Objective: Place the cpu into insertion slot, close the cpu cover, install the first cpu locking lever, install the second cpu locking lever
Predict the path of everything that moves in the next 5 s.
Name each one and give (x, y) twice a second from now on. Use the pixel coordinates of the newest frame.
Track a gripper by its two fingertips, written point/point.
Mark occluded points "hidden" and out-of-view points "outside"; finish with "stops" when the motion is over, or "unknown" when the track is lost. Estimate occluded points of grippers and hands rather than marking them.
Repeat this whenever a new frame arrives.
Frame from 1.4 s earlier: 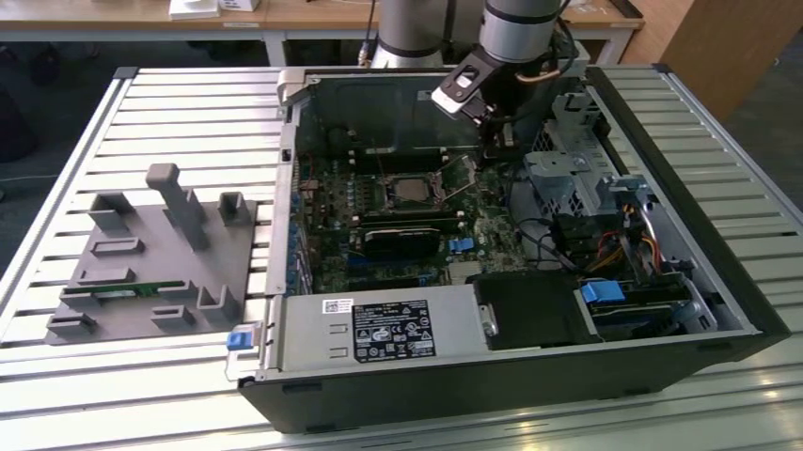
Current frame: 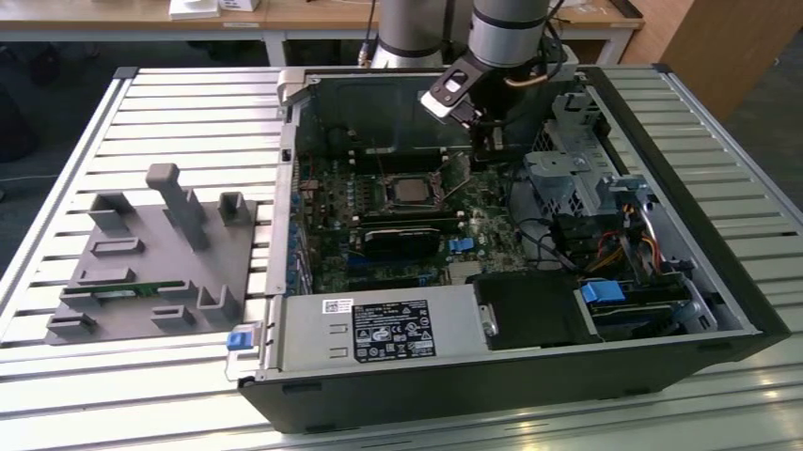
metal CPU locking lever: (455, 178) (454, 177) (452, 177) (450, 176) (449, 176) (446, 175) (444, 174) (442, 174) stops
gripper: (475, 175)/(475, 175) (474, 175)/(474, 175) (472, 175)/(471, 175) (468, 176)/(468, 175) (463, 176)/(463, 176) (458, 176)/(458, 176) (455, 176)/(455, 176) (453, 177)/(453, 176) (450, 177)/(450, 176) stops

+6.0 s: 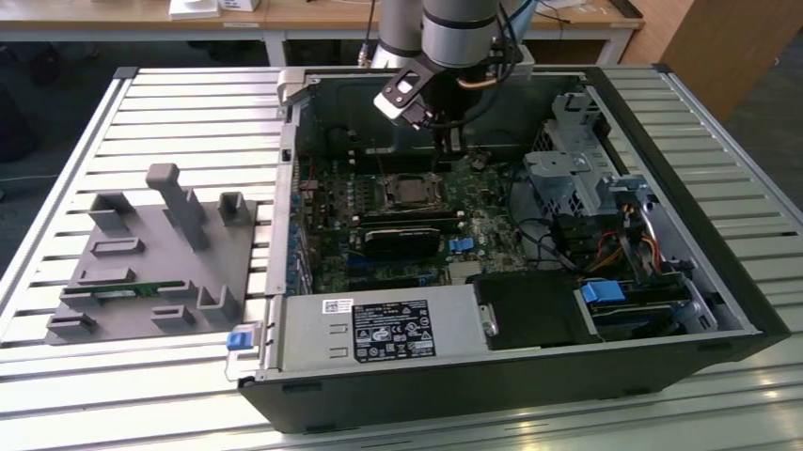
metal CPU locking lever: (434, 175) (433, 176) (432, 177) (428, 179) (427, 181) (426, 182) stops
gripper: (440, 177)/(440, 177) (440, 179)/(440, 178) (437, 182)/(437, 182) (429, 185)/(429, 184) (427, 188)/(426, 187) (426, 189)/(426, 189) (425, 189)/(425, 189) (424, 190)/(423, 190) stops

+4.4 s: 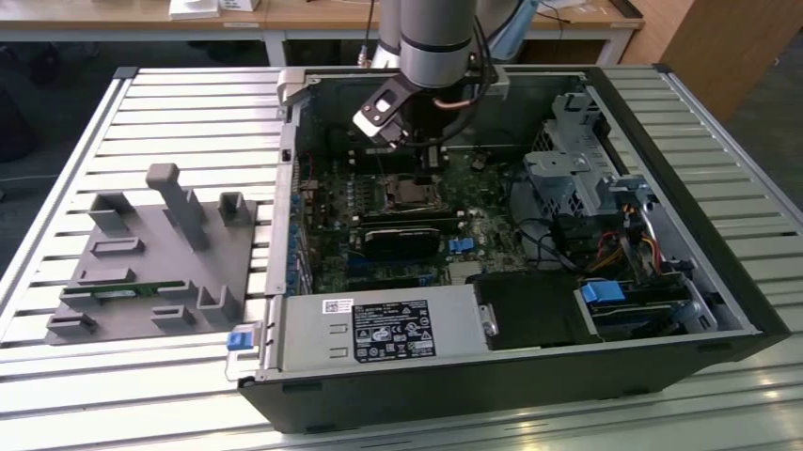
metal CPU locking lever: (423, 184) (422, 186) (420, 187) (419, 189) (418, 190) (417, 192) (416, 194) stops
gripper: (422, 190)/(422, 190) (419, 190)/(419, 190) (416, 192)/(416, 192) (414, 193)/(414, 192) (410, 193)/(410, 193) (407, 194)/(407, 193) stops

